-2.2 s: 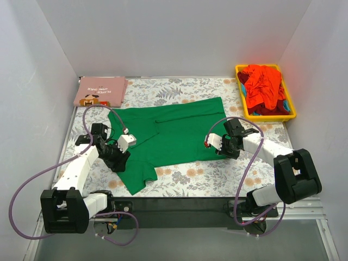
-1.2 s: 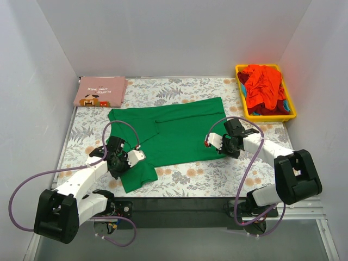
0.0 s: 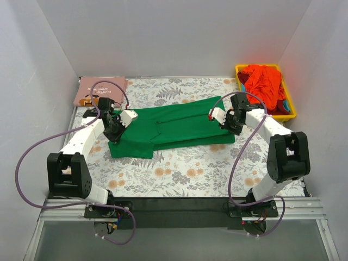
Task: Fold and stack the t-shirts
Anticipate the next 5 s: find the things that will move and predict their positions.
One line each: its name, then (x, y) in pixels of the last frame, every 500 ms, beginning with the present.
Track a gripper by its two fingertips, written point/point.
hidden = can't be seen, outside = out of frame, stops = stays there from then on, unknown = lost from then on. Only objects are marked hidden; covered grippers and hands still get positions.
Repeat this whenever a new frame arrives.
robot's left gripper: (118, 140)/(119, 141) (120, 134)/(121, 135) (120, 133)/(121, 133) (120, 132)/(120, 132) (118, 132)/(119, 133) (117, 131)/(120, 134) (107, 138)/(117, 141) (112, 148)/(121, 149) (115, 153)/(116, 154) (111, 158)/(115, 159) (114, 151)/(119, 151)
robot's right gripper: (231, 133)/(231, 133) (230, 129)/(230, 129) (229, 128)/(229, 128) (228, 126)/(228, 126) (227, 122)/(227, 122) (226, 123)/(228, 119) (235, 124)/(239, 121) (228, 132)/(233, 130) (230, 133)/(230, 133) (233, 140)/(238, 137) (199, 127)/(202, 125)

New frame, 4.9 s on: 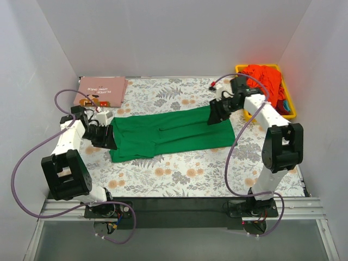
robot's left gripper: (112, 148)/(117, 148) (122, 159)/(126, 159) (121, 158)/(126, 157) (121, 157)/(126, 157) (122, 157)/(125, 157) (118, 156)/(123, 156) (119, 155)/(121, 155) (119, 146)/(120, 146) (121, 132)/(122, 132) (122, 126)/(122, 126) (120, 122)/(123, 122)
robot's right gripper: (207, 124)/(210, 122) (157, 151)/(159, 149) (151, 159)/(155, 157) (151, 157)/(152, 157) (153, 154)/(153, 154) (152, 154)/(152, 154) (152, 154)/(152, 154) (155, 150)/(155, 150) (153, 135)/(153, 135) (155, 134)/(155, 134) (163, 121)/(167, 122)

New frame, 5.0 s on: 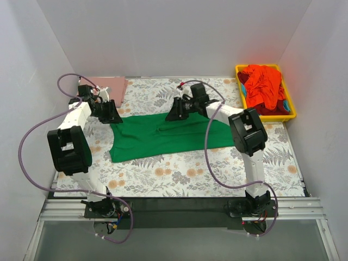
green t-shirt: (173, 133) (173, 133) (176, 134) (179, 145) (181, 146) (175, 135) (170, 128) (168, 127) stops
robot's left gripper: (119, 122)/(123, 121) (132, 138)/(133, 138) (133, 136)/(134, 136) (150, 97)/(152, 97) (151, 119)/(152, 119) (152, 120)/(153, 120) (147, 104)/(153, 104) (131, 93)/(145, 99) (136, 143)/(143, 156) (143, 161)/(146, 174) (145, 163)/(148, 174)
robot's right gripper: (165, 119)/(169, 119) (196, 125)/(196, 125) (202, 140)/(202, 140) (178, 157)/(178, 157) (181, 120)/(181, 120) (179, 120)/(179, 120) (182, 107)/(183, 106) (185, 93)/(193, 81) (194, 160)/(192, 145) (197, 169)/(195, 162) (197, 169)/(195, 165)

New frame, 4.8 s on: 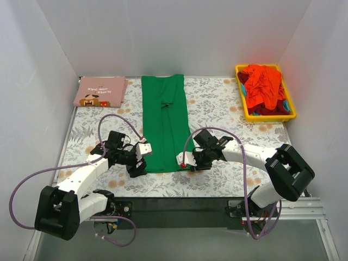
green t-shirt: (167, 125) (167, 125) (167, 126) (166, 126) (165, 121) (165, 114) stops
robot's left gripper: (145, 161)/(147, 173) (146, 168)/(147, 178) (147, 170)/(147, 173) (143, 176)/(143, 177) (142, 149)/(143, 150) (144, 124)/(144, 125) (142, 110)/(144, 115) (134, 117)/(138, 123) (145, 137)/(147, 144) (146, 140)/(147, 143) (147, 138)/(147, 139)
robot's right gripper: (198, 170)/(196, 165) (195, 166)/(195, 166) (195, 166)/(195, 166) (195, 175)/(195, 175) (192, 151)/(192, 151) (189, 124)/(189, 124) (186, 115)/(186, 108) (193, 112)/(193, 108) (185, 142)/(184, 138) (184, 141)/(184, 138) (186, 138)/(186, 138)

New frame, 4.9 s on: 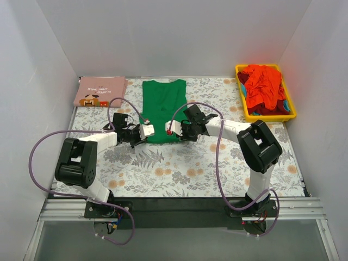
green t-shirt: (165, 112) (170, 120) (173, 143) (173, 141) (173, 139) (173, 150) (172, 157) (172, 157) (172, 157) (173, 153) (175, 147)
robot's left gripper: (147, 140)/(147, 141) (147, 140)/(147, 142) (146, 170)/(145, 172) (150, 134)/(150, 135) (151, 128)/(152, 129) (149, 150)/(149, 151) (151, 138)/(151, 139) (141, 122)/(147, 127) (144, 136)/(150, 137) (148, 142)/(149, 142) (148, 135)/(150, 134)
robot's right gripper: (185, 139)/(185, 139) (189, 141)/(189, 141) (197, 169)/(197, 169) (196, 136)/(196, 136) (191, 126)/(191, 126) (195, 148)/(195, 148) (192, 142)/(192, 142) (200, 121)/(203, 115) (194, 140)/(198, 138) (194, 140)/(194, 140) (197, 129)/(197, 128)

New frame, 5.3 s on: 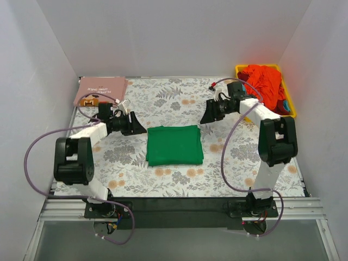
robot's left gripper: (142, 133)/(147, 131) (146, 154)/(150, 152) (149, 156)/(152, 155) (150, 155)/(151, 155) (148, 154)/(149, 154) (146, 142)/(149, 141) (145, 139)/(149, 137) (146, 137)/(149, 135) (147, 135)/(148, 134) (145, 134)/(146, 134) (138, 127)/(143, 125)
robot's right gripper: (200, 123)/(204, 121) (197, 152)/(198, 152) (198, 153)/(200, 153) (200, 154)/(200, 154) (202, 151)/(202, 151) (199, 135)/(200, 134) (197, 133)/(199, 133) (196, 132)/(198, 132) (196, 131)/(196, 131) (200, 130)/(200, 130) (197, 123)/(203, 122)

